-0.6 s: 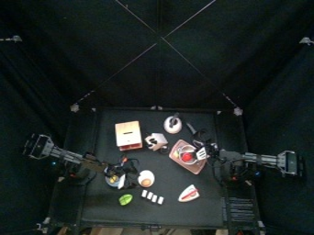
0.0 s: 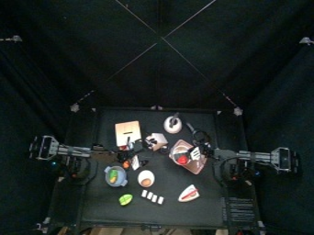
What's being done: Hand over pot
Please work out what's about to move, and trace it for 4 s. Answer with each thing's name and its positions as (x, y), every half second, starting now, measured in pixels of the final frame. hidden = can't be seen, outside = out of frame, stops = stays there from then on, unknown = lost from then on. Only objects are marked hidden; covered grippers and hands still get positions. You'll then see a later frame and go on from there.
silver pot with red food: (182, 157) (180, 159) (177, 161) (177, 161) (177, 161) (176, 160) stops
robot's left gripper: (145, 157) (162, 152) (170, 151) stops
robot's right gripper: (191, 151) (186, 154) stops

